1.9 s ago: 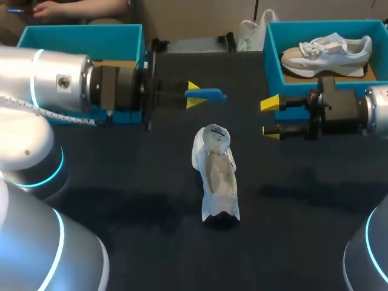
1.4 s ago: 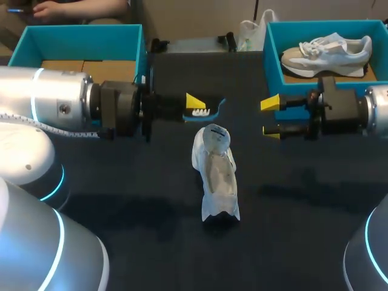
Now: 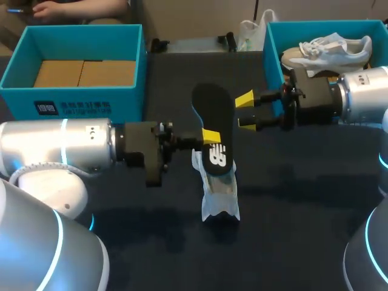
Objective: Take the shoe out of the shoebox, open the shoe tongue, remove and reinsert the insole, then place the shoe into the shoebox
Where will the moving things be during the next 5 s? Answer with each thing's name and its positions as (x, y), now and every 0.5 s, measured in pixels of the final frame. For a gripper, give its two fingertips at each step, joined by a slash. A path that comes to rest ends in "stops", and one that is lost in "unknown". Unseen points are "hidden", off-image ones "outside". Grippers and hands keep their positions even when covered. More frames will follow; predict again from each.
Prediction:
black and blue insole: (214, 127) (230, 130) (234, 124) (236, 127) (236, 133) (234, 137) (235, 138) (230, 140) (225, 142) (223, 141) (222, 141)
robot's left gripper: (220, 140)/(219, 141) (236, 142)/(236, 143) (240, 142)/(239, 144) (222, 133)/(216, 150) (202, 127)/(190, 150) (203, 127)/(183, 150) (202, 126)/(178, 147) (208, 122)/(180, 140) (216, 107)/(184, 127) (231, 104)/(195, 120) (240, 101)/(201, 111)
robot's right gripper: (235, 106)/(238, 123) (231, 109)/(233, 120) (232, 115)/(232, 117) (234, 117)/(234, 118) (234, 124)/(234, 125) (232, 128)/(232, 129) (232, 129)/(233, 130) (227, 129)/(228, 130) (222, 132)/(222, 133) (219, 133)/(220, 134) (217, 132)/(217, 133)

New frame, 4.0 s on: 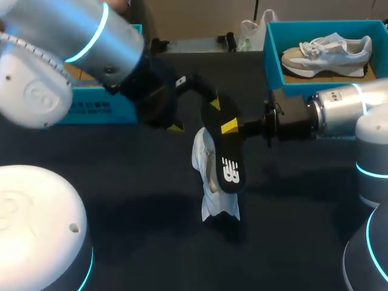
black and blue insole: (225, 142) (223, 141) (222, 141) (221, 140) (223, 139) (225, 138) (228, 136) (231, 133) (234, 133) (236, 132) (237, 132)
robot's left gripper: (216, 107)/(184, 127) (231, 104)/(195, 120) (240, 101)/(201, 111) (244, 102)/(203, 108) (244, 99)/(204, 104) (238, 99)/(198, 107) (230, 97)/(192, 109) (222, 91)/(186, 107) (212, 93)/(185, 114) (202, 88)/(188, 113) (199, 98)/(192, 122)
robot's right gripper: (222, 132)/(222, 133) (219, 133)/(220, 134) (217, 132)/(217, 133) (218, 130)/(219, 131) (219, 129)/(219, 130) (223, 128)/(223, 129) (225, 127)/(226, 128) (230, 123)/(230, 124) (233, 122)/(233, 123) stops

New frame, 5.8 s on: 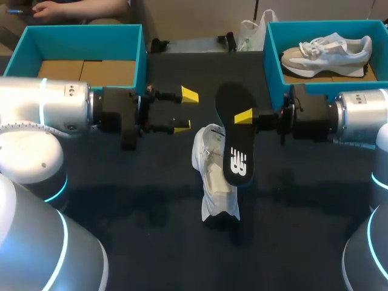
black and blue insole: (236, 132) (232, 133) (228, 135) (224, 136) (225, 135) (226, 135) (221, 140) (218, 147) (214, 158) (206, 156) (206, 156)
robot's left gripper: (197, 100)/(190, 124) (208, 102)/(205, 127) (225, 106)/(224, 123) (233, 110)/(232, 118) (233, 113)/(233, 120) (232, 116)/(232, 118) (228, 117)/(228, 119) (223, 129)/(223, 131) (221, 143)/(221, 145) (217, 144)/(217, 147) (217, 144)/(217, 146)
robot's right gripper: (235, 122)/(235, 123) (230, 123)/(230, 124) (223, 126)/(223, 127) (222, 125)/(222, 127) (223, 125)/(223, 126) (223, 125)/(223, 126) (230, 121)/(231, 135) (253, 117)/(256, 140) (258, 124)/(264, 130) (260, 125)/(262, 120) (259, 125)/(262, 120)

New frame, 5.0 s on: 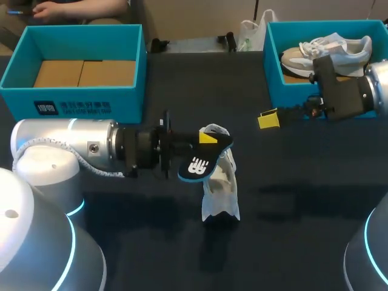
black and blue insole: (206, 156) (198, 148) (199, 152) (201, 156) (203, 162) (205, 169) (206, 175) (206, 174) (214, 177) (218, 176) (219, 177)
robot's left gripper: (217, 144)/(217, 146) (212, 143)/(212, 145) (210, 149)/(210, 151) (208, 154)/(208, 156) (212, 163)/(212, 165) (215, 170)/(215, 172) (213, 177)/(213, 179) (212, 176)/(212, 179) (219, 176)/(219, 178) (223, 178)/(223, 180) (226, 176)/(226, 178)
robot's right gripper: (259, 125)/(262, 120) (264, 135)/(267, 114) (264, 155)/(263, 121) (268, 158)/(268, 123) (260, 176)/(260, 140) (260, 189)/(257, 155) (255, 189)/(251, 157) (251, 186)/(245, 154) stops

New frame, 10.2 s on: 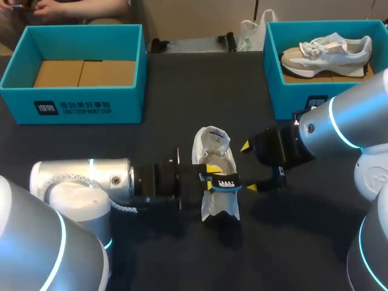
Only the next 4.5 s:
black and blue insole: (225, 181) (222, 181) (219, 174) (219, 172) (219, 173) (218, 170) stops
robot's left gripper: (220, 174)/(221, 181) (216, 183)/(216, 185) (214, 180)/(214, 181) (214, 176)/(214, 181) (217, 179)/(217, 183) (215, 180)/(215, 181) (217, 173)/(217, 180) (216, 180)/(216, 182) (215, 181)/(215, 182) (218, 174)/(218, 177)

